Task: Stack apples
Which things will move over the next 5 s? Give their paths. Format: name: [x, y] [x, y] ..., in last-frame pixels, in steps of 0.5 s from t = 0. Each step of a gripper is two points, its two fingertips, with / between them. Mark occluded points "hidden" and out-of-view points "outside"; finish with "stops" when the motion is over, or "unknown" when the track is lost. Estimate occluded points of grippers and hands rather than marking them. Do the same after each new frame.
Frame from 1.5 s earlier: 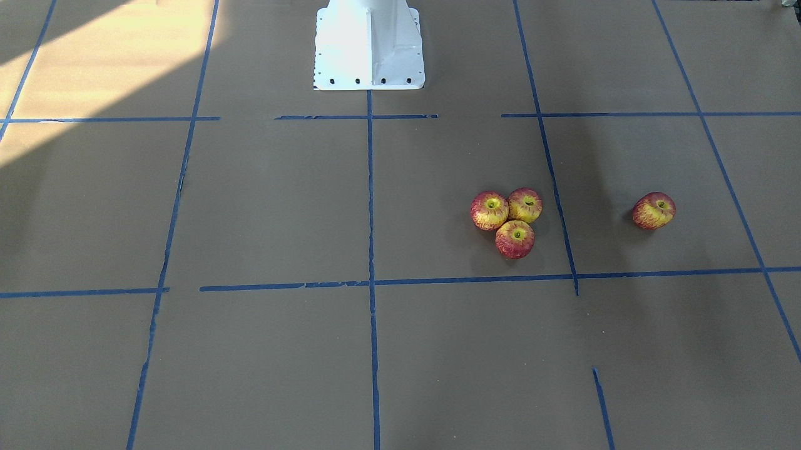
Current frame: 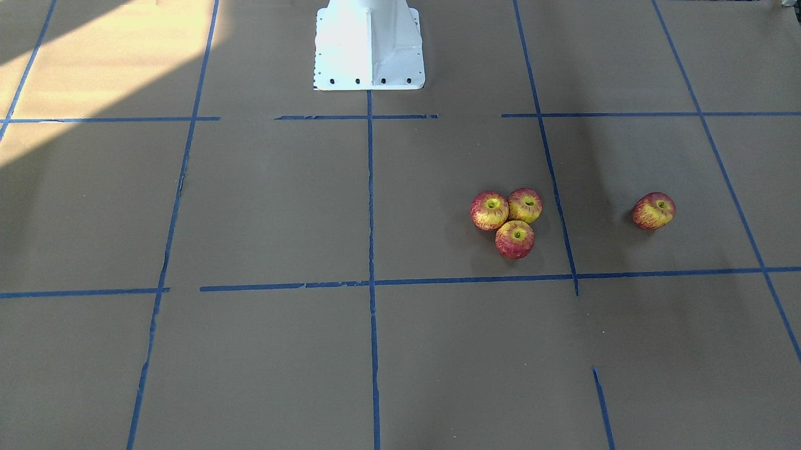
robot's left gripper: outside [788, 177]/[750, 171] [725, 183]/[688, 187] [699, 185]/[664, 190] [687, 197]/[650, 201] [682, 204]/[644, 208] [678, 203]/[641, 208] [671, 202]/[634, 206] [668, 206]/[631, 210] [666, 209]/[631, 213] [653, 208]/[623, 210]

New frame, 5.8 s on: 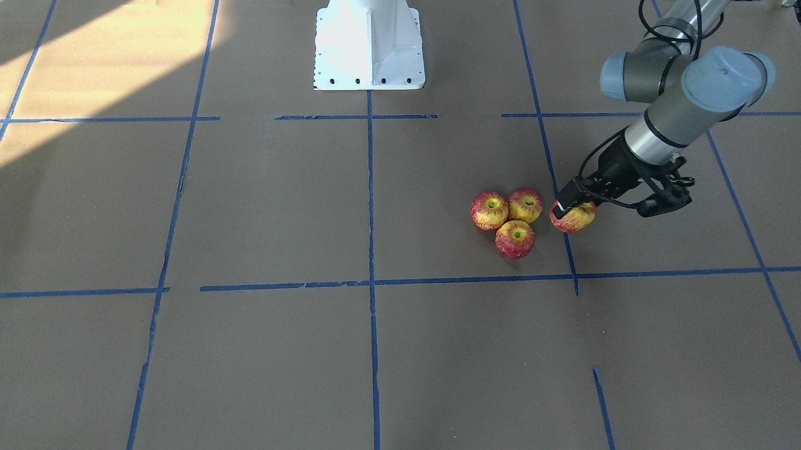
red-yellow apple: [573, 214] [553, 210] [534, 206] [523, 204] stops
robot's left gripper: [586, 211]/[559, 217] [543, 207]/[516, 216] [536, 199]/[507, 210] [531, 197]/[502, 207] [533, 201]/[504, 211] [532, 201]/[503, 212] [530, 201]/[501, 212] [530, 202]/[501, 212] [532, 200]/[500, 212] [541, 195]/[502, 208] [610, 196]/[563, 204]

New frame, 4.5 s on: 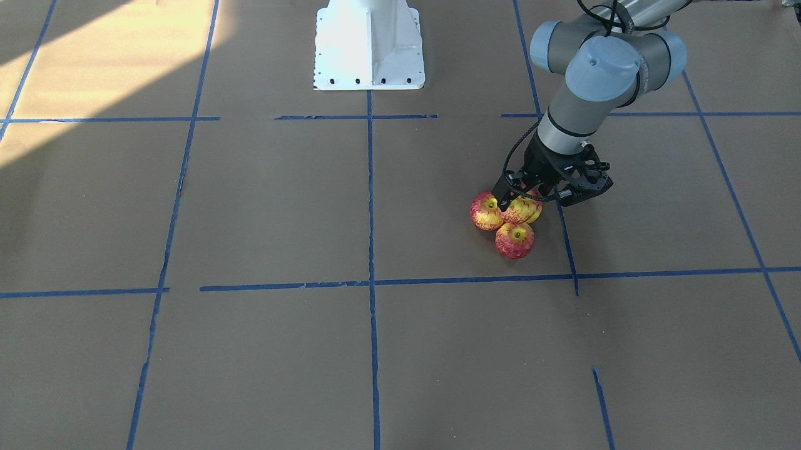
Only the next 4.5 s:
robot's left gripper: [540, 195]/[502, 209] [608, 196]/[561, 204] [739, 187]/[685, 186] outside outside outside outside outside outside outside

